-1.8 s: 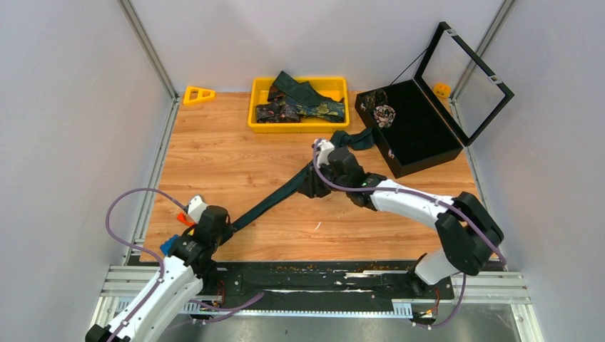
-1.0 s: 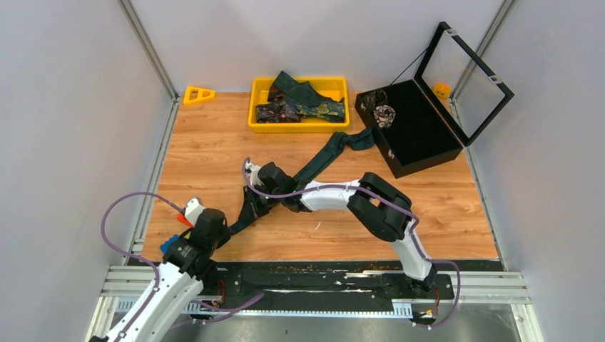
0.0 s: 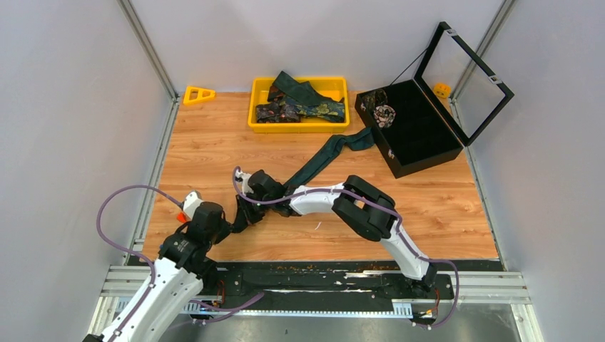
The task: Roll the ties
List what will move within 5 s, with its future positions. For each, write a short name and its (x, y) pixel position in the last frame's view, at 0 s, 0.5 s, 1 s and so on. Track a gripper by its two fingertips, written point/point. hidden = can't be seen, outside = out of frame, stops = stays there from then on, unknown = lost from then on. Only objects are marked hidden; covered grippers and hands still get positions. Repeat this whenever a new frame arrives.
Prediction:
robot's left gripper: (228, 224)/(228, 224) (228, 224)/(228, 224) (228, 224)/(228, 224) (227, 222)/(227, 222) (231, 220)/(231, 220) (234, 217)/(234, 217) (237, 217)/(237, 217) (236, 220)/(243, 214) (236, 218)/(240, 215) (233, 219)/(235, 217) (230, 220)/(230, 220)
robot's right gripper: (235, 226)/(236, 226) (239, 223)/(240, 223) (234, 230)/(235, 229) (233, 231)/(234, 230) (238, 227)/(239, 227) (259, 215)/(260, 215) (273, 225)/(273, 225) (271, 225)/(272, 224) (257, 218)/(258, 217) (246, 219)/(248, 218) (237, 220)/(239, 219)

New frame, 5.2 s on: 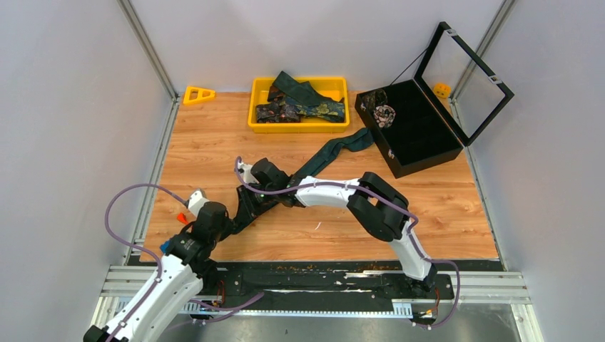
robot's right gripper: (237, 221)/(239, 219) (238, 223)/(240, 222) (238, 222)/(240, 221) (238, 222)/(241, 220) (241, 224)/(243, 223) (243, 225)/(245, 224) (244, 227)/(246, 226) (244, 227)/(246, 226) (249, 227)/(251, 226) (237, 212)/(239, 211) (242, 219)/(244, 218)

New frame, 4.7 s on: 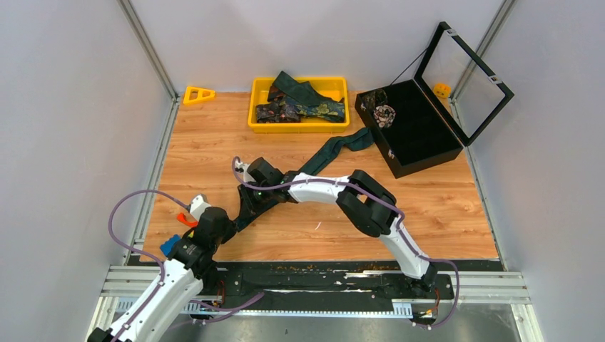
robot's left gripper: (233, 224)/(234, 224) (235, 224)/(235, 224) (235, 223)/(235, 223) (234, 222)/(234, 222) (235, 221)/(236, 221) (236, 220)/(237, 220) (236, 220)/(237, 220) (241, 217)/(241, 217) (244, 215)/(244, 215) (245, 213)/(245, 213) (246, 207)/(246, 207)
robot's right gripper: (240, 217)/(243, 216) (242, 219)/(244, 218) (243, 219)/(245, 219) (242, 221)/(245, 220) (242, 223)/(244, 222) (241, 225)/(243, 224) (240, 227)/(242, 226) (244, 223)/(246, 222) (252, 219)/(255, 219) (258, 215)/(260, 214) (262, 214)/(265, 214)

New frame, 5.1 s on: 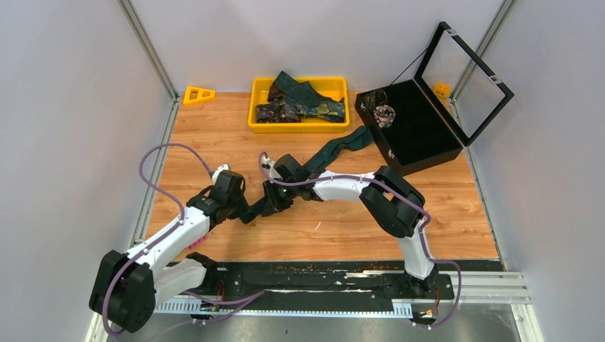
robot's left gripper: (247, 207)/(247, 207) (249, 208)/(249, 208) (248, 208)/(248, 208) (247, 209)/(247, 209) (251, 206)/(251, 206) (248, 205)/(257, 202) (248, 205)/(251, 204) (245, 205)/(247, 204) (242, 205)/(243, 205) (240, 204)/(243, 203) (236, 215)/(240, 213)
robot's right gripper: (263, 214)/(266, 214) (264, 212)/(266, 212) (254, 211)/(256, 211) (252, 218)/(254, 217) (264, 213)/(266, 212) (265, 208)/(268, 207) (260, 207)/(262, 206) (252, 207)/(255, 206) stops

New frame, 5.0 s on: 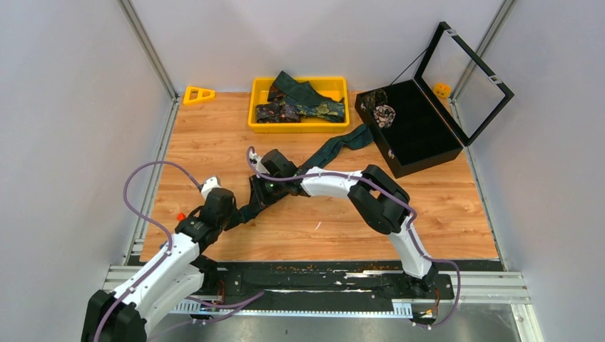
robot's left gripper: (236, 216)/(240, 213) (235, 218)/(245, 213) (239, 215)/(249, 209) (248, 211)/(248, 211) (242, 218)/(242, 218) (241, 219)/(241, 219) (239, 218)/(239, 218) (237, 216)/(237, 216) (236, 216)/(236, 216) (236, 216)/(236, 216) (231, 221)/(242, 214)
robot's right gripper: (249, 210)/(252, 209) (251, 207)/(253, 206) (253, 206)/(255, 206) (254, 205)/(257, 205) (256, 208)/(263, 205) (251, 221)/(257, 217) (246, 214)/(253, 209) (246, 209)/(252, 206) (250, 217)/(258, 212) (257, 217)/(261, 214) (256, 210)/(256, 209)

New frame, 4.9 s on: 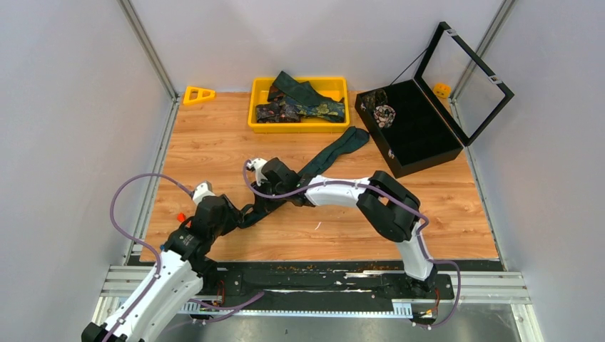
robot's left gripper: (231, 219)/(241, 213) (233, 228)/(242, 221) (229, 231)/(238, 221) (219, 223)/(228, 215) (216, 208)/(223, 204) (229, 213)/(235, 211) (228, 212)/(234, 210) (222, 213)/(233, 208) (211, 209)/(227, 198) (221, 224)/(234, 214) (222, 225)/(234, 215)
robot's right gripper: (256, 209)/(257, 208) (253, 215)/(254, 214) (255, 210)/(256, 209) (253, 215)/(259, 205) (251, 222)/(252, 221) (245, 235)/(245, 234) (242, 229)/(243, 228) (242, 229)/(242, 228) (244, 223)/(245, 222) (242, 208)/(243, 207) (249, 215)/(249, 214)

